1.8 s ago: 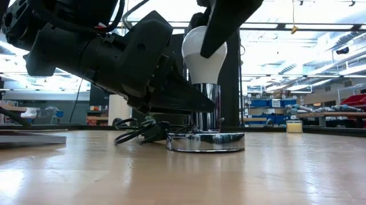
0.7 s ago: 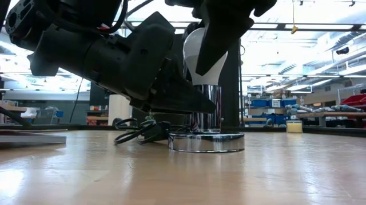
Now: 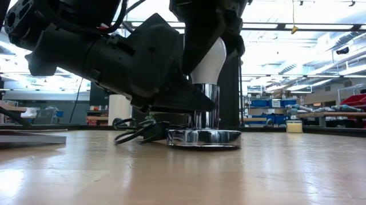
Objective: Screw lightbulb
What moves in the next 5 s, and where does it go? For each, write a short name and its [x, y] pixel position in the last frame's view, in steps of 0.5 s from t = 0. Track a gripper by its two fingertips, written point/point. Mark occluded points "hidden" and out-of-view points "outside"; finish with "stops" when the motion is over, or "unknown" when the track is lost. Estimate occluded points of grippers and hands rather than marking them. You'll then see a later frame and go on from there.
white lightbulb: [204, 55] [202, 58] [202, 57] [204, 56] [205, 56] [205, 56] [205, 55] [205, 54] [205, 53] [205, 53] [205, 48]
robot's right gripper: [185, 73]/[199, 82] [180, 71]/[196, 81] [200, 71]/[186, 76] [210, 74]/[177, 69] [205, 70]/[180, 71] [198, 67]/[190, 80] [190, 70]/[199, 84] [182, 72]/[203, 85] [187, 46]/[204, 69] [241, 13]/[238, 39] [258, 65]/[249, 72]

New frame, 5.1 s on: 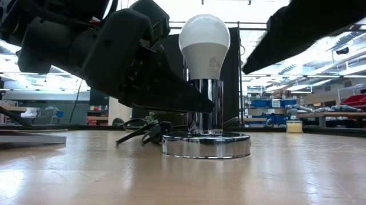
white lightbulb: [205, 46] [205, 45] [206, 40] [209, 27] [212, 21] [214, 15] [214, 13] [216, 22] [217, 37] [216, 50] [217, 58]
chrome lamp base with socket: [206, 128] [206, 128] [212, 122] [229, 108] [232, 101] [234, 93] [238, 92] [236, 102] [228, 115] [218, 125] [217, 127]
black power cord: [149, 133] [149, 133] [150, 133] [164, 132] [171, 132] [179, 132] [183, 132] [176, 132] [165, 132] [157, 132] [158, 132]
robot's left gripper: [204, 111]/[209, 109] [206, 107]/[212, 104] [210, 102]/[216, 98] [221, 89]/[230, 83] [221, 89]/[231, 82] [225, 80]/[237, 72] [225, 76]/[237, 68] [226, 88]/[236, 81] [223, 92]/[235, 84] [213, 108]/[224, 106] [213, 109]/[224, 109]
robot's right gripper: [247, 64]/[242, 71] [203, 53]/[207, 65] [198, 48]/[198, 62] [193, 40]/[193, 55] [195, 40]/[197, 52] [196, 42]/[203, 50] [195, 41]/[206, 46] [196, 30]/[204, 44] [239, 9]/[229, 35] [276, 32]/[262, 51] [265, 59]/[255, 64]

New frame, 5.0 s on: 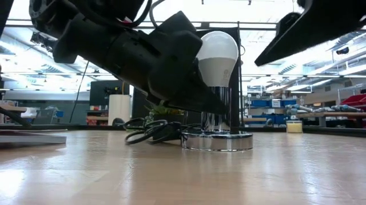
white lightbulb: [217, 58] [217, 62] [216, 64] [214, 65] stops
robot's left gripper: [213, 109]/[224, 109] [213, 111]/[224, 111] [211, 114]/[222, 114] [204, 122]/[216, 123] [196, 111]/[205, 111] [161, 116]/[161, 118] [114, 111]/[106, 113] [111, 28]/[103, 16] [90, 42]/[80, 31] [86, 54]/[76, 41] [123, 57]/[122, 47]
robot's right gripper: [265, 59]/[255, 64] [251, 59]/[246, 64] [273, 76]/[259, 84] [299, 56]/[277, 72] [296, 47]/[275, 67] [277, 49]/[262, 65] [272, 63]/[258, 76] [249, 34]/[238, 52] [247, 40]/[238, 55] [246, 48]/[237, 57] [245, 61]/[236, 71]

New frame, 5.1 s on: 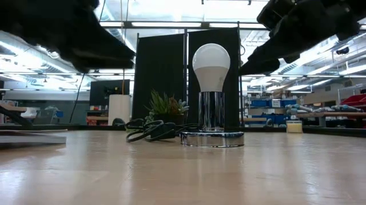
white lightbulb: [212, 66] [212, 66] [212, 66] [212, 66] [209, 70] stops
robot's left gripper: [133, 63]/[135, 54] [180, 105]/[190, 104] [198, 111]/[210, 110] [200, 109]/[212, 110] [206, 109]/[217, 109] [207, 107]/[217, 106] stops
robot's right gripper: [247, 61]/[237, 72] [243, 61]/[232, 71] [250, 61]/[242, 71] [255, 61]/[246, 75] [224, 67]/[225, 75] [223, 66]/[224, 75] [246, 71]/[245, 76] [241, 45]/[240, 59] [224, 50]/[226, 64] [208, 78]/[213, 83] [198, 75]/[206, 81]

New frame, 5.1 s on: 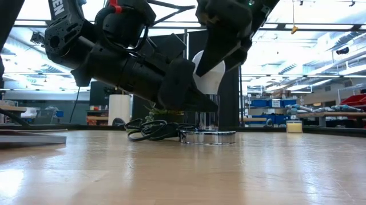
white lightbulb: [208, 71] [208, 72] [207, 72] [208, 71] [214, 67] [213, 67] stops
robot's left gripper: [209, 107]/[217, 107] [208, 108]/[217, 107] [207, 108]/[216, 107] [208, 109]/[216, 110] [216, 107]/[221, 108] [216, 107]/[222, 108] [214, 107]/[220, 108] stops
robot's right gripper: [198, 75]/[206, 81] [194, 71]/[203, 80] [193, 84]/[199, 87] [199, 86]/[195, 87] [221, 92]/[200, 88] [232, 85]/[218, 91] [223, 80]/[221, 88] [213, 62]/[219, 72] [216, 59]/[220, 70] [202, 74]/[208, 84] [198, 76]/[200, 82]

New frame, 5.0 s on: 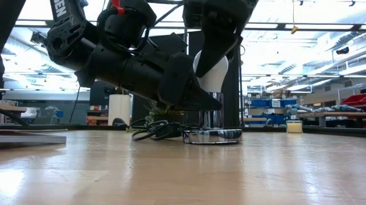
white lightbulb: [211, 69] [214, 67] [216, 65] [216, 65] [213, 67] [216, 65] stops
robot's right gripper: [198, 76]/[200, 82] [211, 77]/[194, 78] [218, 78]/[190, 74] [217, 76]/[204, 78] [205, 74]/[207, 81] [222, 80]/[197, 77] [222, 78]/[196, 76] [211, 72]/[214, 82] [205, 72]/[209, 80] [224, 78]/[197, 73] [221, 76]/[193, 71]

